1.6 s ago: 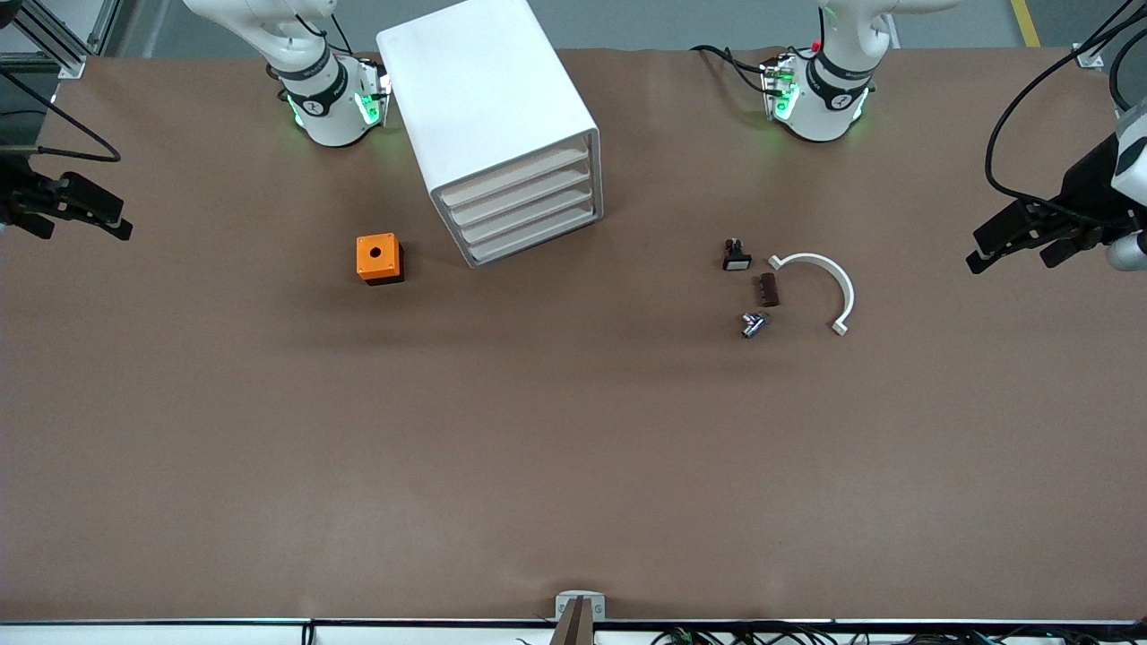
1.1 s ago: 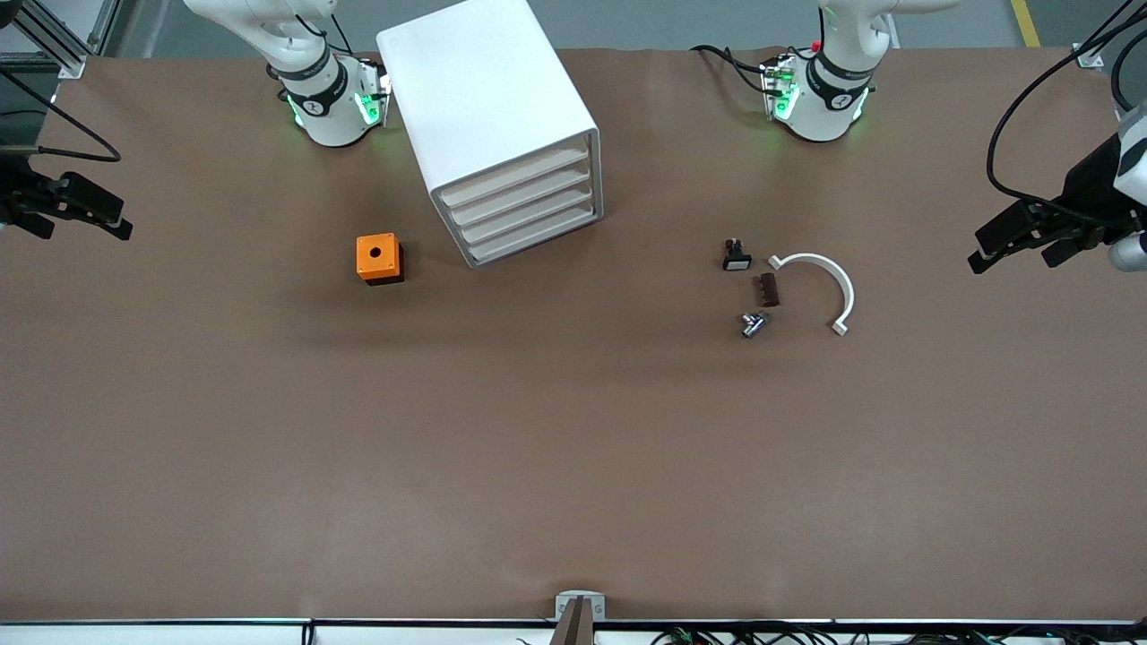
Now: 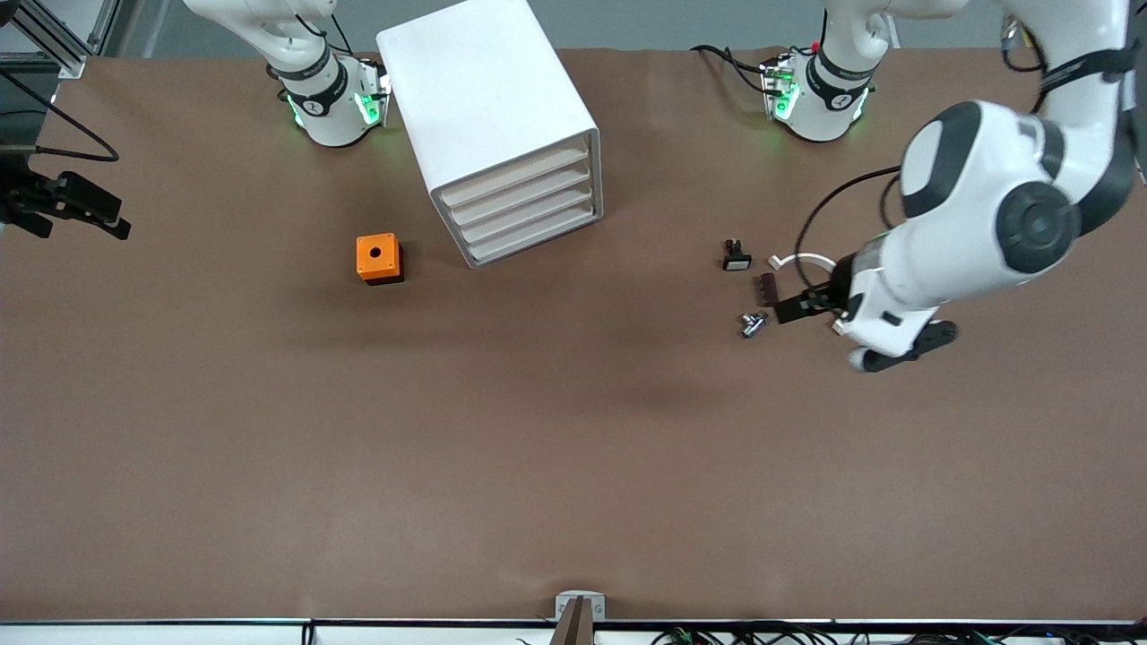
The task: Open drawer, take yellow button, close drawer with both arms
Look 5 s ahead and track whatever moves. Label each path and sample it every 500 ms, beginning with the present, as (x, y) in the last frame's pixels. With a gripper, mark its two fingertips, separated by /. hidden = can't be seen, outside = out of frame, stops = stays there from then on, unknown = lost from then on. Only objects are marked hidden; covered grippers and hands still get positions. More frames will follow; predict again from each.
white top drawer: (513, 165) (513, 165) (513, 165) (513, 165) (513, 165) (513, 165) (513, 165) (519, 179) (526, 193) (530, 202) (534, 210)
robot's left gripper: (779, 313)/(832, 293) (660, 306)/(695, 261) (610, 280)/(626, 228) (592, 235)/(598, 192) (572, 198)/(574, 176) (563, 168)/(563, 151) (562, 150)/(562, 144) (563, 154)/(563, 150) (589, 205)/(588, 199) (606, 234)/(607, 224) (611, 288)/(627, 244)
robot's right gripper: (52, 231)/(124, 232) (52, 230)/(124, 232) (52, 230)/(125, 231) (53, 227)/(125, 229) (44, 226)/(118, 229) (44, 227)/(118, 229) (70, 254)/(141, 255) (83, 282)/(152, 283) (123, 280)/(188, 290) (298, 238)/(352, 268) (453, 194)/(495, 232)

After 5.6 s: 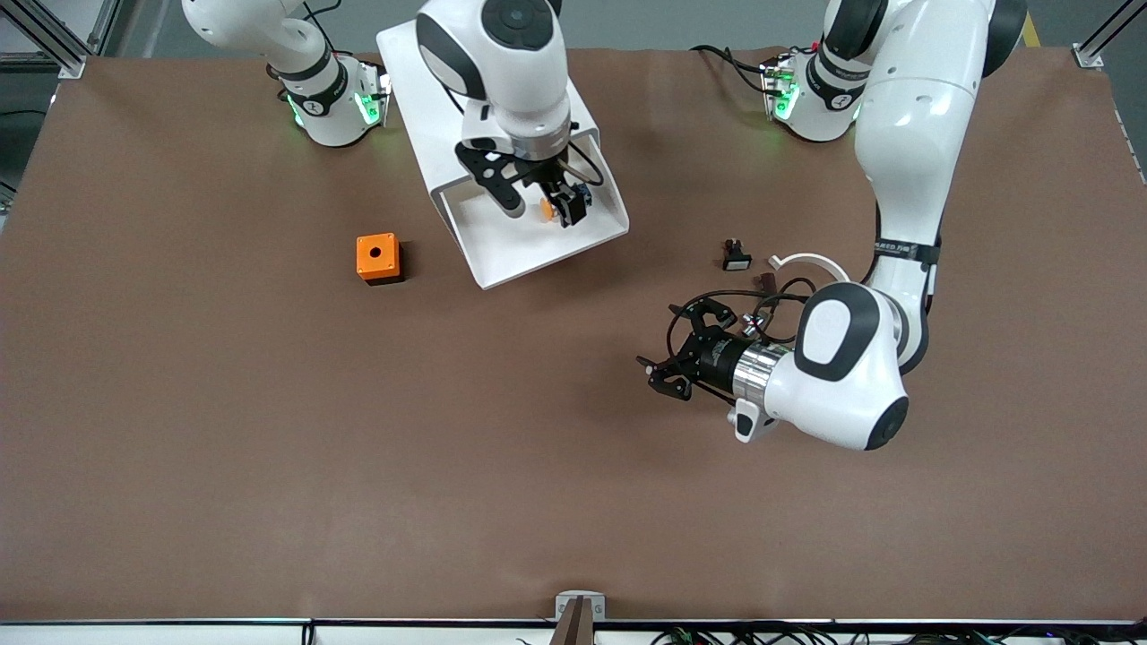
white top drawer: (534, 210) (534, 210) (534, 210) (534, 210) (534, 210) (533, 208) (531, 204) (526, 193) (520, 181) (514, 169) (513, 165)
yellow push button with black body: (566, 202) (566, 202) (571, 209) (456, 267) (336, 326) (249, 373) (228, 395) (226, 403) (230, 404) stops
robot's left gripper: (640, 359)/(670, 312) (656, 374)/(693, 333) (660, 376)/(704, 341) (648, 367)/(694, 335) (611, 345)/(660, 319) (557, 310)/(606, 287) (528, 281)/(576, 259) (506, 253)/(553, 231) (490, 228)/(536, 206) (483, 216)/(527, 192) (482, 211)/(525, 187)
robot's right gripper: (530, 184)/(566, 221) (550, 191)/(581, 225) (562, 203)/(576, 219) (486, 231)/(505, 247) (315, 316)/(339, 324) (234, 375)/(257, 377) (214, 402)/(236, 402) (224, 410)/(250, 409) (193, 385)/(244, 388) (144, 303)/(204, 309) (98, 260)/(163, 267)

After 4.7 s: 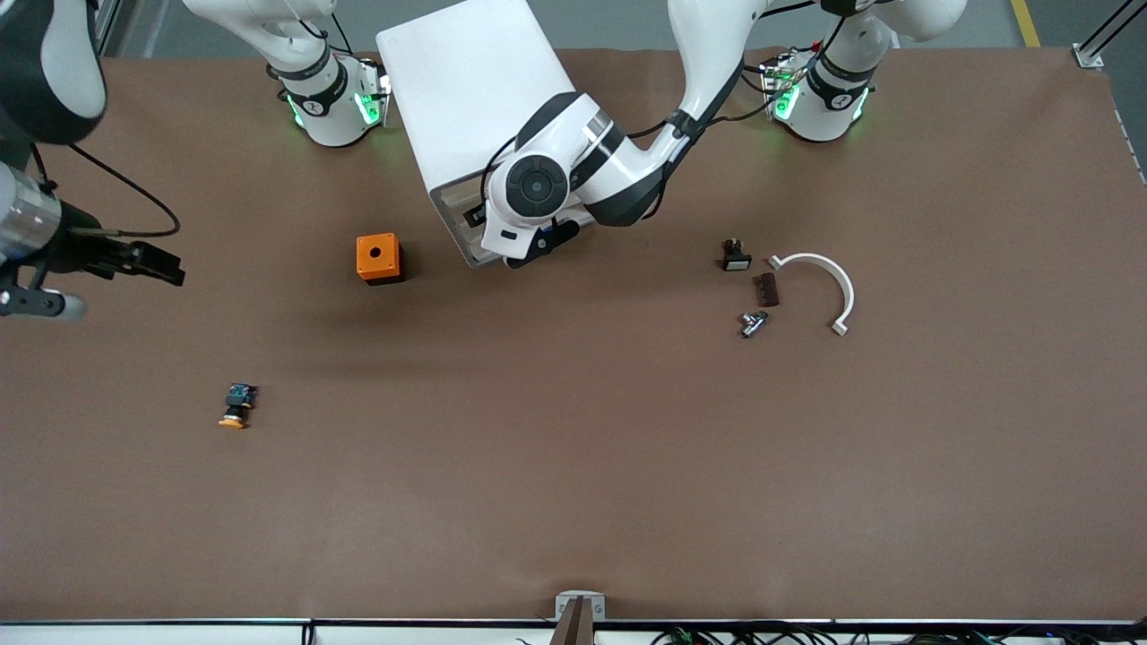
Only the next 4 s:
robot's left gripper: (481, 211)/(525, 187) (482, 211)/(525, 187) (526, 276)/(571, 246) (669, 292)/(722, 259) (843, 269)/(905, 248) (954, 257)/(1019, 245) (958, 263)/(1020, 253) (954, 243)/(1024, 237) (978, 229)/(1051, 223)
robot's right gripper: (115, 273)/(178, 279) (95, 261)/(160, 268) (57, 225)/(129, 232) (63, 216)/(135, 220) stops

